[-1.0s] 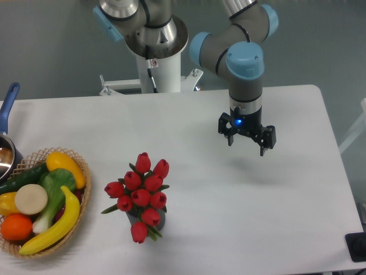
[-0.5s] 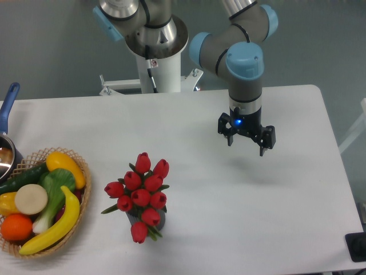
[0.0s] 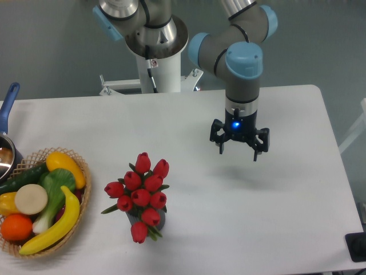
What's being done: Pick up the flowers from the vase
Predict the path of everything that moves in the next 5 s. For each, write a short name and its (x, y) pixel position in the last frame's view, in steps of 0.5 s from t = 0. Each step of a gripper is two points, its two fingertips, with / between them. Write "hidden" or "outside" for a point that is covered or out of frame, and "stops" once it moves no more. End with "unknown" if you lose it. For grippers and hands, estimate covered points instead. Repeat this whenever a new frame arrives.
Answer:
red tulip bouquet: (141, 196) (141, 196) (141, 196) (141, 196) (141, 196) (139, 198) (141, 199) (139, 190) (144, 178) (168, 165) (198, 152)
gripper: (254, 158)/(223, 152) (237, 168)/(205, 162) (198, 190)/(166, 176) (172, 191)/(142, 170) (167, 204)/(138, 179) (161, 213)/(133, 187) (145, 201)/(145, 201) (143, 191)/(143, 191) (146, 180)/(146, 180) (165, 172)/(165, 172) (189, 157)/(189, 157)

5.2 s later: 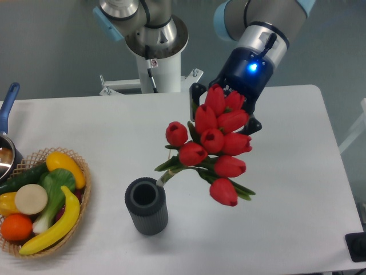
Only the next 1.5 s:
red tulip bouquet: (210, 146) (240, 151) (269, 157) (278, 164)
gripper: (200, 153)/(200, 153) (251, 153)/(251, 153) (282, 153)/(282, 153) (277, 157)/(274, 156)

